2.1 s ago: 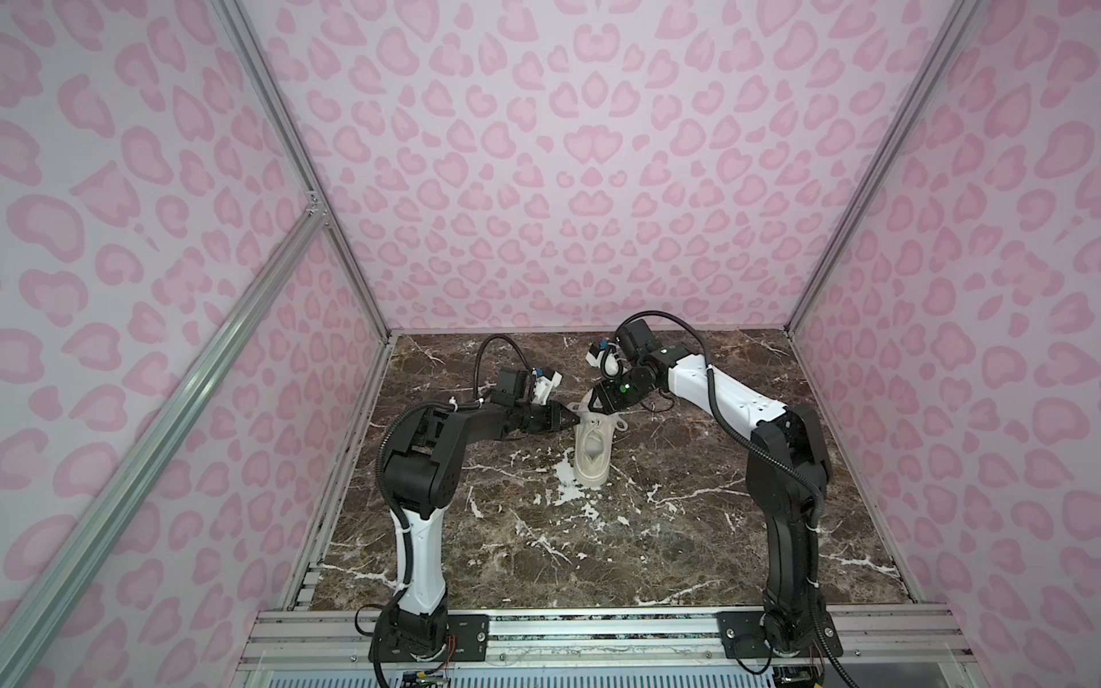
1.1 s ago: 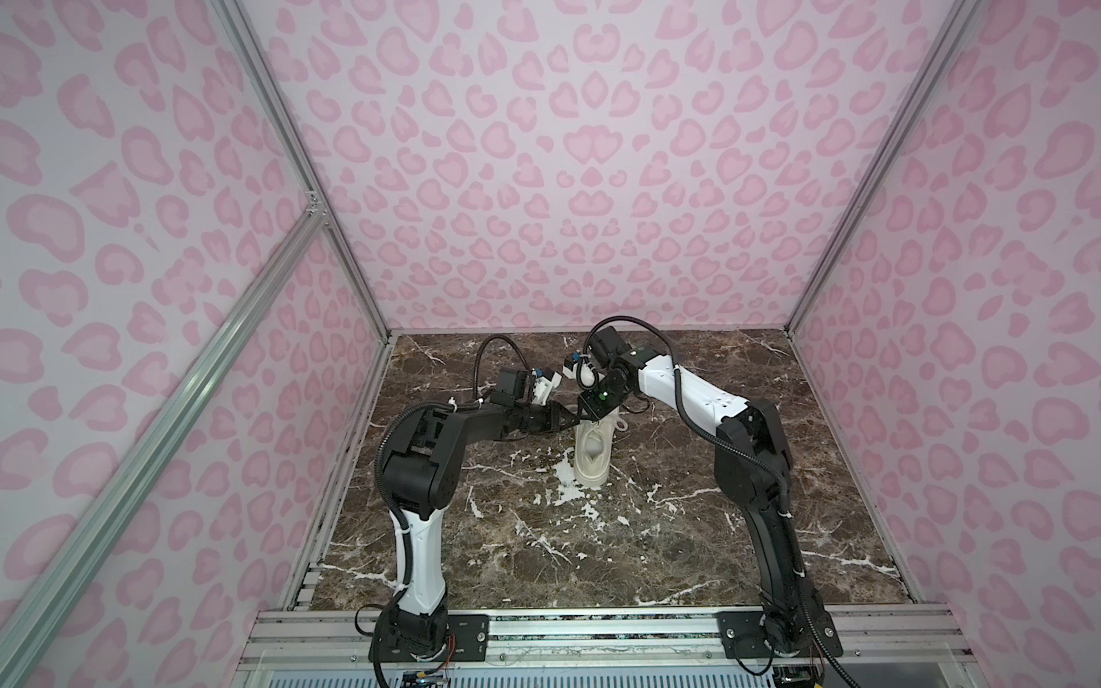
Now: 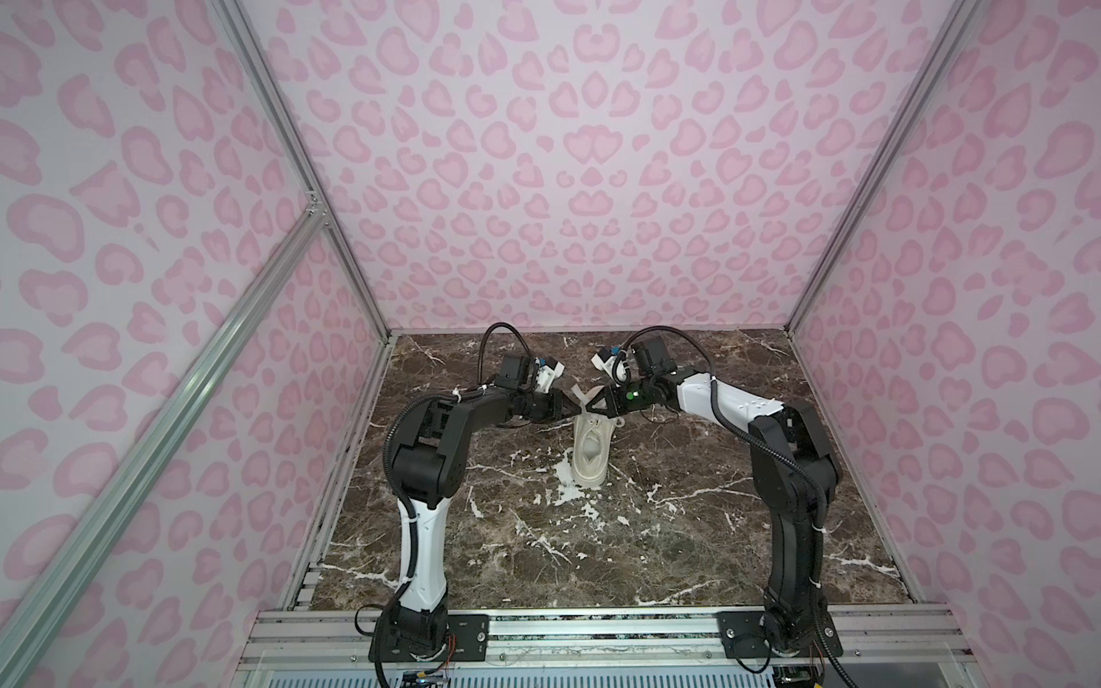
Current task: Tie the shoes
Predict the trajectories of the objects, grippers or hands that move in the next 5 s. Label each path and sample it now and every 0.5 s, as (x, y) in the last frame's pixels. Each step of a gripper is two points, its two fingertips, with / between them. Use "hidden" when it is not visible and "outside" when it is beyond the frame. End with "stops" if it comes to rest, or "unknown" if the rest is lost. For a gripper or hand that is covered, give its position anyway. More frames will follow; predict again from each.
robot's left gripper: (578, 412)/(581, 411) (584, 402)/(587, 401) (560, 405)/(570, 401) (565, 420)/(574, 416) (574, 419)/(578, 417) (578, 414)/(579, 414) (589, 400)/(590, 399) stops

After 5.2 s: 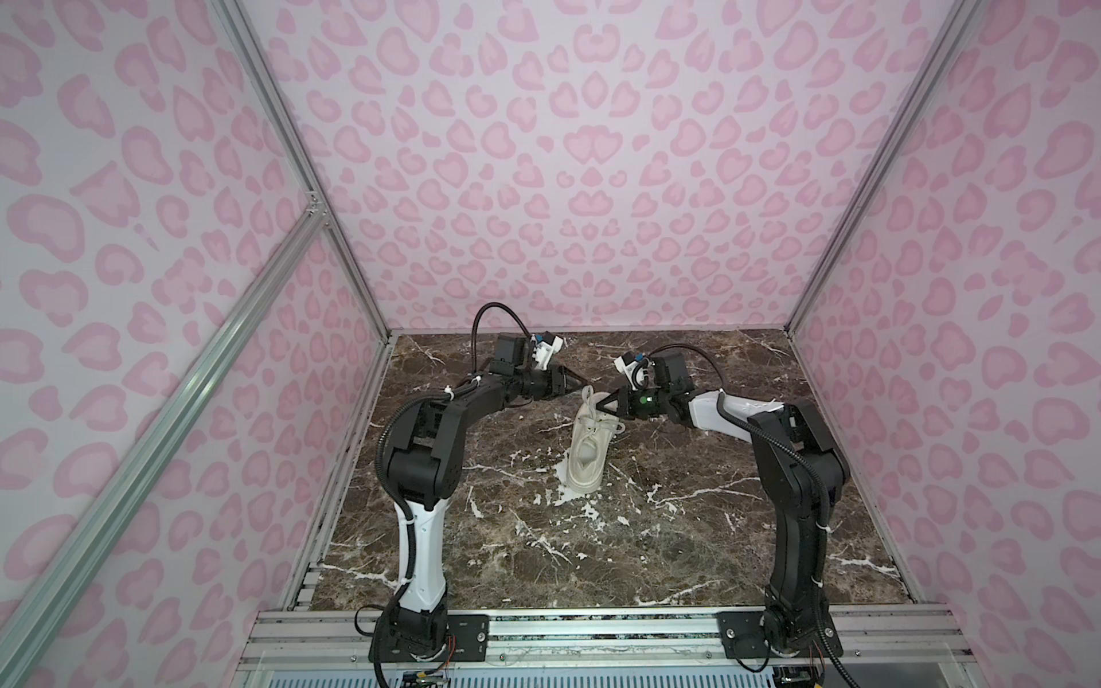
robot's left gripper: (579, 387)/(587, 384) (568, 399)/(577, 397) (583, 400)/(592, 398) (590, 401)/(592, 401) (585, 402)/(587, 401) (583, 401)/(584, 401) (579, 403)/(584, 402) (579, 402)/(584, 401) (576, 403)/(582, 402) (591, 402)/(602, 403) (598, 405)/(610, 406)
robot's right gripper: (597, 406)/(597, 406) (598, 406)/(598, 406) (597, 404)/(597, 404) (599, 405)/(599, 405) (612, 407)/(612, 407) (625, 406)/(625, 406) stops

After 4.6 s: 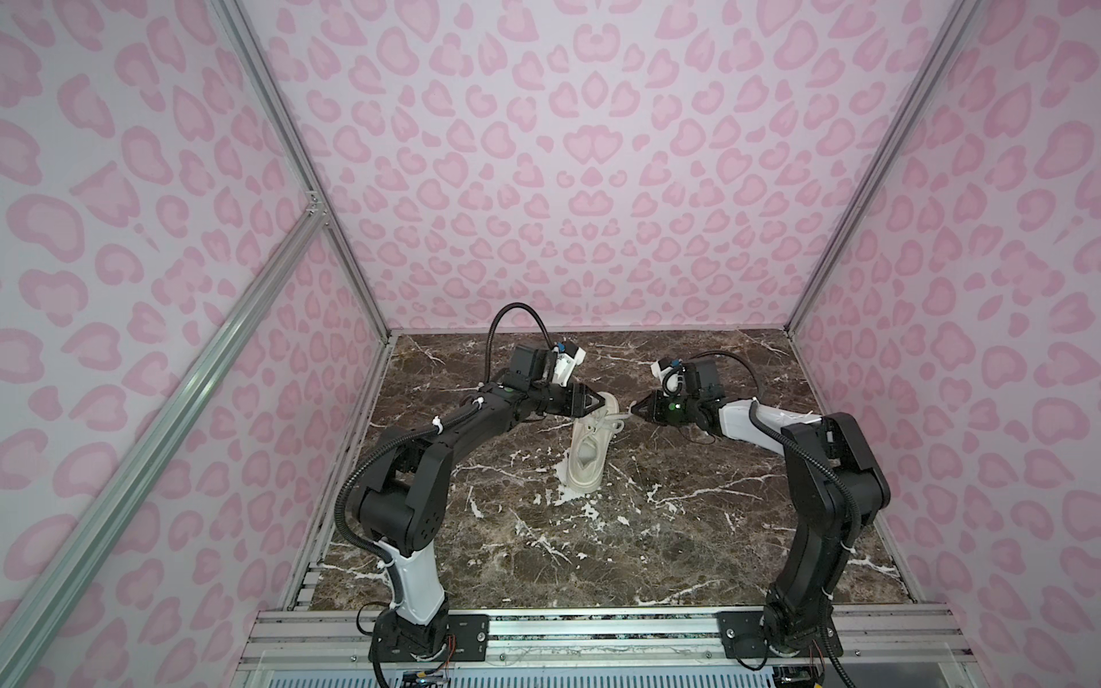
robot's right gripper: (632, 410)/(632, 410) (632, 410)/(632, 410) (631, 410)/(631, 410) (631, 410)/(631, 410) (632, 410)/(632, 410) (631, 414)/(632, 414) (636, 412)/(645, 413) (617, 420)/(623, 419) (613, 422)/(619, 421) (615, 425)/(615, 425) (621, 429)/(621, 429)

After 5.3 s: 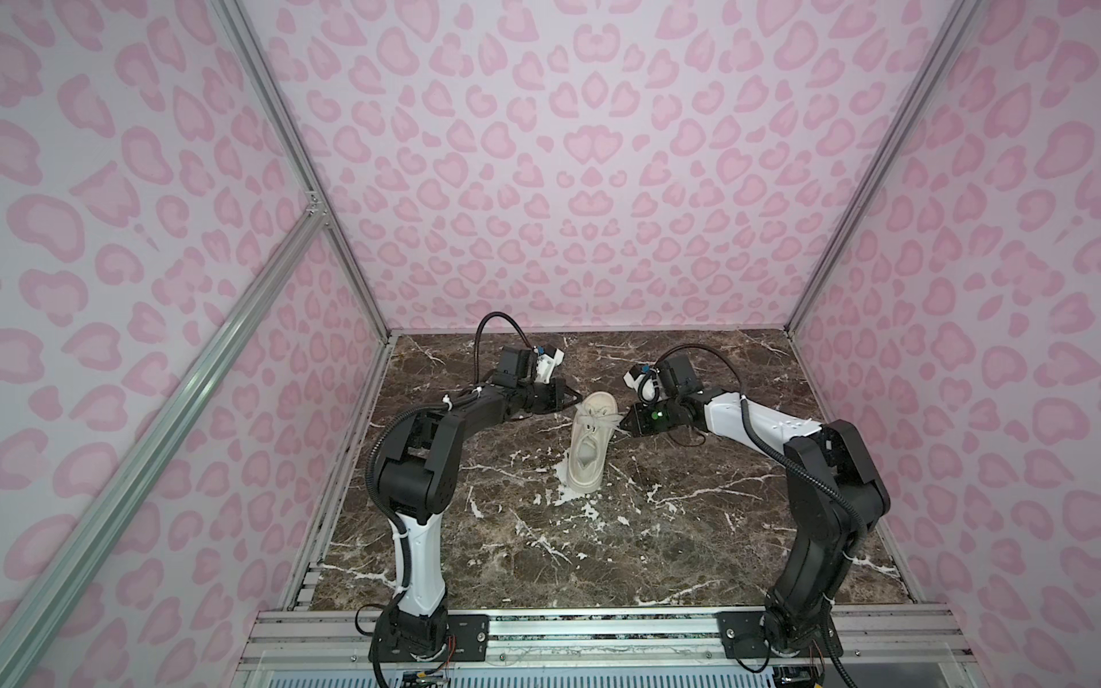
robot's left gripper: (581, 398)/(581, 398) (578, 402)/(578, 402) (569, 401)/(569, 401) (565, 405)/(565, 405) (563, 407)/(563, 407) (559, 406)/(559, 406) stops
robot's right gripper: (621, 426)/(621, 426) (629, 424)/(629, 424) (633, 429)/(633, 429) (636, 430)/(636, 430) (639, 432)/(639, 432) stops

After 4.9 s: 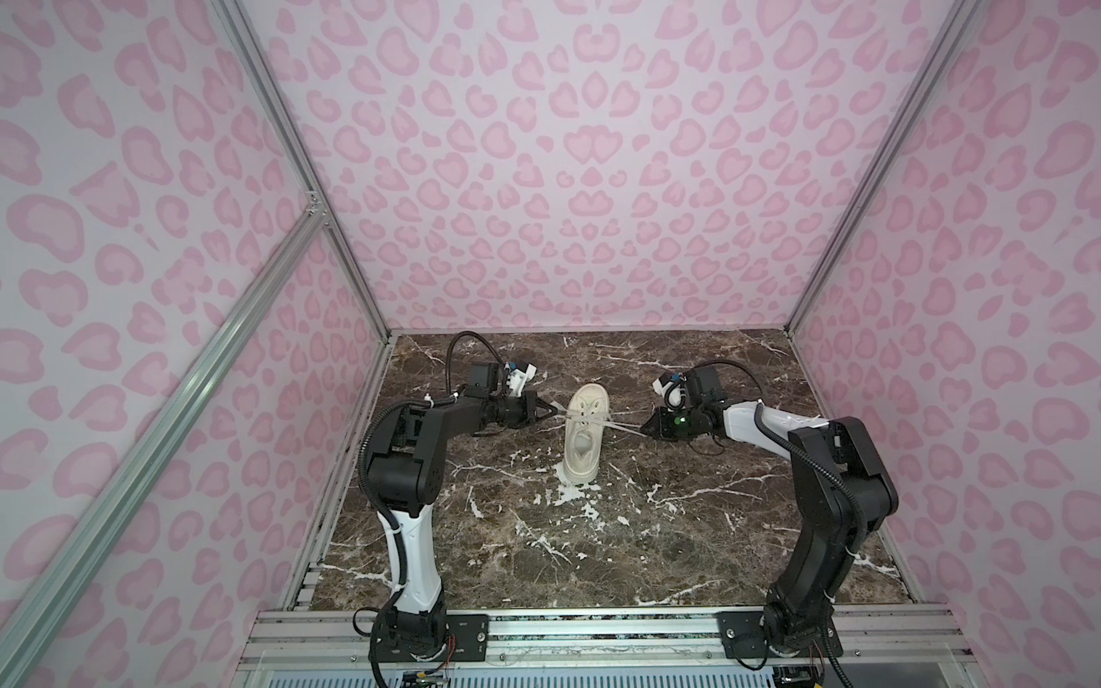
robot's left gripper: (554, 411)/(554, 411) (554, 412)/(554, 412) (545, 406)/(550, 404) (557, 406)/(566, 404) (573, 412)/(582, 411) (579, 413)/(579, 413) (579, 413)/(579, 413) (578, 413)/(578, 413) (566, 414)/(566, 414) (560, 415)/(560, 415) (549, 417)/(549, 417)
robot's right gripper: (645, 432)/(645, 432) (646, 433)/(646, 433) (640, 433)/(646, 434) (648, 426)/(660, 426) (633, 422)/(645, 421) (606, 411)/(614, 411) (590, 410)/(595, 409) (589, 417)/(594, 416) stops

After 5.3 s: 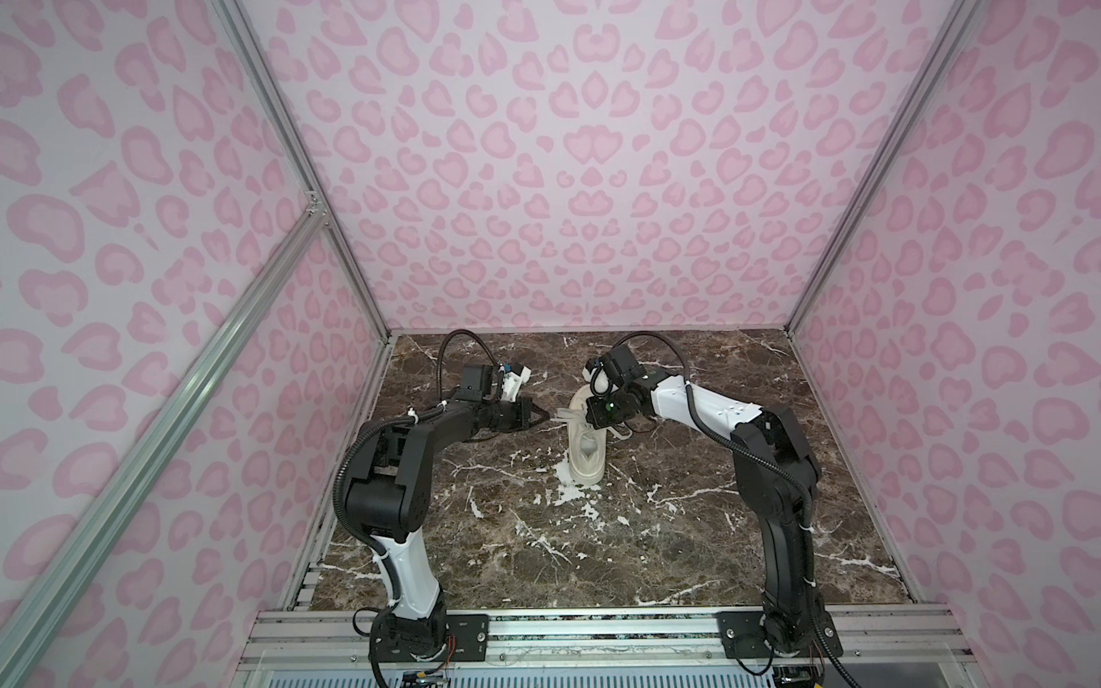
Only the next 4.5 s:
robot's left gripper: (547, 416)/(547, 416) (546, 418)/(546, 418) (543, 421)/(543, 421) (552, 435)/(552, 434) (536, 417)/(554, 415) (478, 380)/(514, 381) (423, 408)/(467, 402) (422, 427)/(464, 422) stops
robot's right gripper: (590, 420)/(593, 419) (590, 420)/(593, 419) (591, 420)/(593, 419) (591, 420)/(594, 420) (588, 412)/(595, 410) (616, 384)/(644, 381) (688, 413)/(727, 416) (729, 419)/(774, 426) (733, 425)/(778, 431) (725, 415)/(767, 418)

